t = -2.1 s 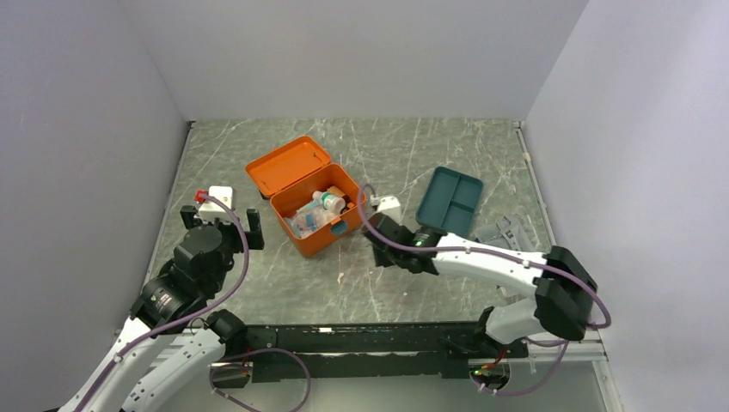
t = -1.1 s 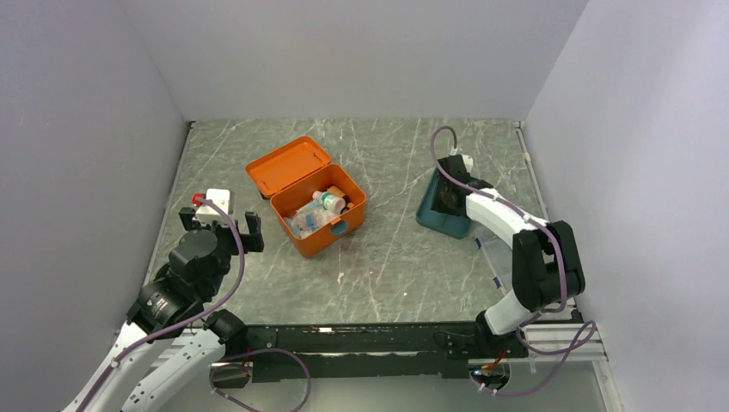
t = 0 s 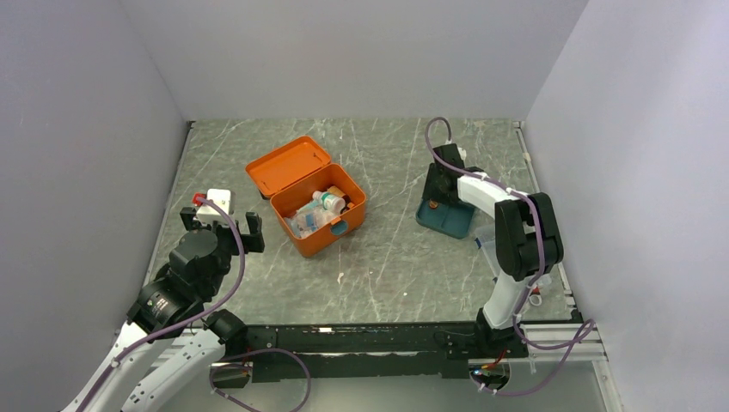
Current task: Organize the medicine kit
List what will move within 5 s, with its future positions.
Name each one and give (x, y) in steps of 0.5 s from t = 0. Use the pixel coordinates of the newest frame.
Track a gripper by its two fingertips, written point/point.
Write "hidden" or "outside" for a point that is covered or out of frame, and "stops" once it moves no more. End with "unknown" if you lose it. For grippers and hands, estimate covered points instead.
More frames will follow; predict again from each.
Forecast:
teal divided tray: (450, 201) (450, 201) (450, 201) (450, 201) (449, 201) (448, 187) (436, 188) (431, 194) (430, 196) stops
small round red tin: (433, 205) (433, 205) (433, 205) (433, 205) (432, 205) (431, 192) (419, 196) (416, 211) (423, 231) stops
robot's left gripper: (220, 215)/(260, 218) (220, 215)/(260, 218) (221, 215)/(261, 218) (221, 215)/(261, 218) (226, 214)/(266, 218) (244, 199)/(281, 206) (262, 175)/(295, 187) (290, 167)/(312, 182) (299, 177)/(312, 187) (301, 179)/(304, 181) (304, 182)/(304, 182)
robot's right gripper: (428, 198)/(443, 201) (437, 185)/(451, 189) (441, 199)/(454, 203) (444, 206)/(451, 208) (447, 206)/(447, 206) (446, 193)/(446, 193) (435, 194)/(435, 194) (429, 201)/(429, 201) (429, 204)/(429, 204) stops

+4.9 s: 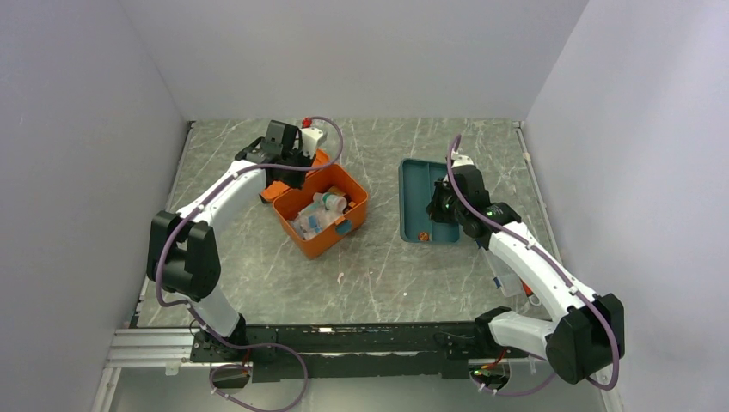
orange medicine box with hinged lid: (309, 197) (311, 203) (312, 213) (323, 226) (330, 231) stops
teal divided tray: (429, 200) (430, 200) (431, 201) (433, 205) (435, 200) (418, 195) (387, 199) (361, 205) (358, 214) (358, 219) (359, 221)
small round red tin: (424, 237) (423, 236) (424, 238) (426, 240) (429, 237) (415, 232) (388, 235) (363, 240) (358, 246) (357, 251) (357, 252)
robot's left gripper: (304, 182)/(304, 182) (306, 188)/(306, 188) (310, 201)/(310, 201) (322, 218)/(322, 218) (324, 225)/(329, 224) (313, 210)/(327, 209) (275, 201)/(305, 205) (246, 218)/(283, 222) (232, 219)/(270, 220) stops
robot's right gripper: (429, 209)/(429, 209) (428, 208)/(429, 208) (430, 209)/(430, 209) (432, 212)/(432, 212) (435, 208)/(435, 208) (416, 206)/(416, 206) (386, 204)/(386, 204) (362, 210)/(362, 210) (359, 221)/(359, 221) (358, 226)/(358, 226) (358, 228)/(358, 228)

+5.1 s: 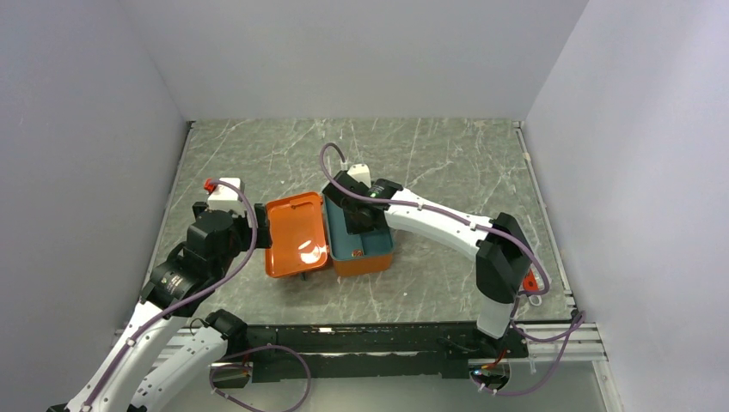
robot's left gripper: (230, 219)/(268, 220) (230, 219)/(268, 220) (235, 224)/(272, 221) (220, 238)/(248, 223) (245, 252)/(250, 247) (262, 257)/(262, 257) (271, 258)/(271, 258) (272, 250)/(272, 250) (271, 242)/(271, 242) (266, 224)/(266, 224) (271, 216)/(271, 216)
robot's right gripper: (358, 228)/(358, 228) (355, 231)/(360, 230) (355, 218)/(367, 215) (371, 213)/(382, 211) (386, 213)/(390, 212) (390, 217)/(392, 217) (392, 220)/(393, 219) (391, 221)/(392, 221) (391, 221)/(392, 221) (403, 214)/(404, 214) (407, 226)/(407, 226)

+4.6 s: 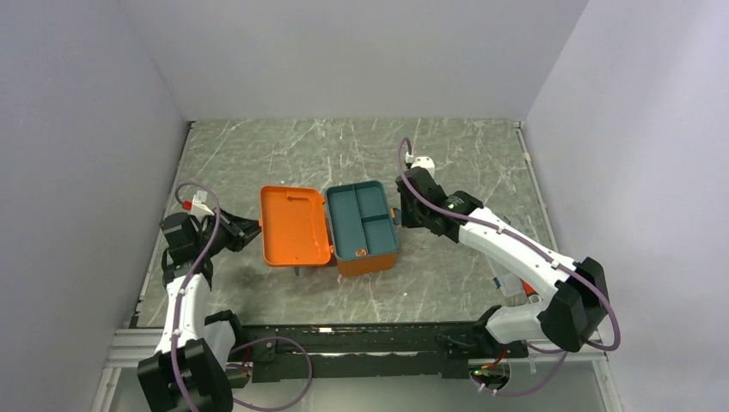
orange medicine box with hinged lid: (331, 228) (336, 225) (344, 222) (342, 223) (345, 229) stops
small round red tin: (361, 253) (361, 253) (359, 253) (338, 256) hidden hidden hidden hidden hidden hidden hidden
robot's left gripper: (266, 223)/(266, 223) (276, 215)/(276, 215) (295, 205)/(295, 205) (306, 206)/(306, 206) (316, 211)/(316, 211) (321, 209)/(321, 209) (307, 203)/(313, 202) (302, 172)/(321, 170) (320, 150)/(339, 147) (344, 157)/(358, 154) (343, 184)/(355, 182)
robot's right gripper: (406, 216)/(407, 216) (405, 229)/(405, 229) (394, 232)/(394, 232) (379, 244)/(379, 244) (382, 238)/(383, 238) (396, 230)/(397, 230) (390, 222)/(391, 222) (366, 238)/(368, 236) (352, 279)/(355, 276) (350, 283)/(350, 283) (352, 275)/(352, 275)

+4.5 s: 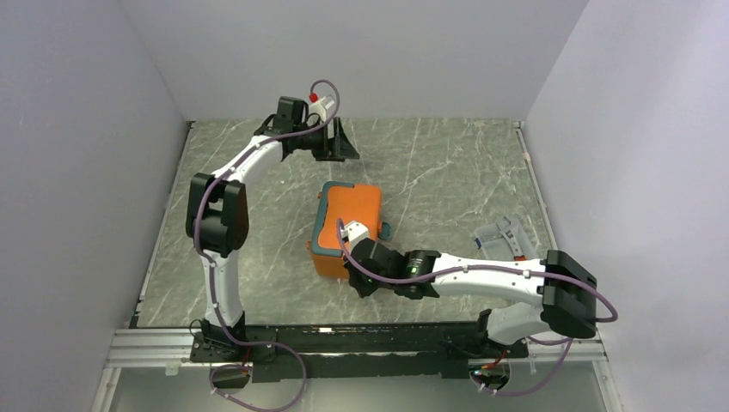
robot's left gripper: (345, 159)/(359, 157) (343, 187)/(354, 184) (336, 185)/(346, 184) (330, 187)/(340, 185) (289, 179)/(301, 177) (299, 227)/(302, 226) (311, 217)/(313, 216) (325, 198)/(326, 197) (331, 187)/(332, 187) (288, 175)/(300, 175) (290, 205)/(311, 206)
robot's right gripper: (350, 282)/(350, 282) (352, 275)/(352, 275) (367, 266)/(367, 266) (379, 263)/(379, 263) (411, 239)/(411, 239) (402, 230)/(402, 230) (387, 233)/(387, 233) (369, 249)/(369, 249) (356, 248)/(356, 248) (378, 218)/(378, 218) (400, 217)/(406, 216)

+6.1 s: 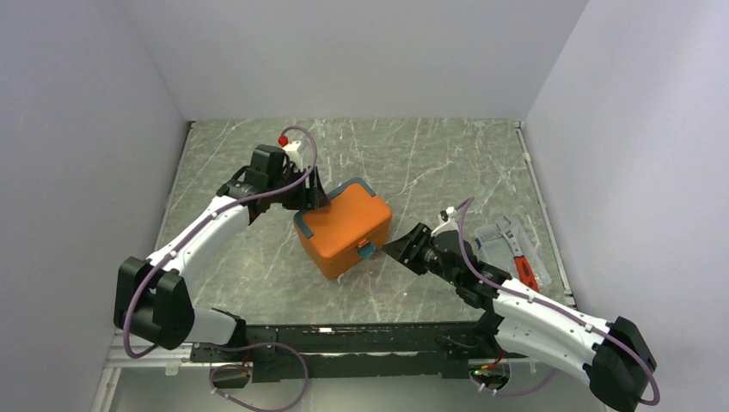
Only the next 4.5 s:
orange medicine box with hinged lid: (343, 226) (345, 233) (347, 239) (348, 242) stops
robot's left gripper: (311, 202)/(330, 203) (310, 225)/(326, 224) (309, 229)/(325, 229) (311, 236)/(326, 236) (311, 237)/(326, 237) (312, 239)/(327, 240) (314, 240)/(328, 240) (316, 239)/(330, 240) stops
robot's right gripper: (383, 247)/(393, 253) (383, 247)/(392, 254) (385, 250)/(393, 257) (385, 251)/(389, 254) (389, 251)/(391, 253) (395, 248)/(397, 249) (394, 242)/(396, 243) (392, 235)/(394, 235) (391, 235)/(395, 235) (383, 234)/(390, 235)

